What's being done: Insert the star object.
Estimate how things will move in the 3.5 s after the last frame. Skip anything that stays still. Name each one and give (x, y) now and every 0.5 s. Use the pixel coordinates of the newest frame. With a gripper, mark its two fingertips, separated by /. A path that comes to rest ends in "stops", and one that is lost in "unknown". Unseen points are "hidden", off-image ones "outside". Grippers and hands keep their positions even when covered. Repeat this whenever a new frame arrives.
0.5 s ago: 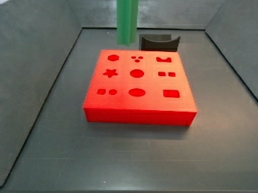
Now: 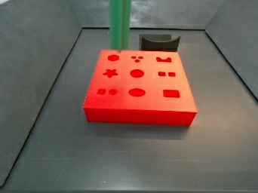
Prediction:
green star peg: (120, 25) (116, 28) (112, 32) (108, 35) (106, 38) (104, 42) (102, 48) (100, 54)
red block with shaped holes: (139, 89) (139, 89) (139, 89) (139, 89) (137, 89) (135, 89) (133, 89) (129, 89)
robot gripper: outside outside outside (98, 20)/(116, 24) (95, 24)/(114, 28) (93, 29)/(112, 33) (93, 39)/(111, 44) (92, 48)/(109, 52)

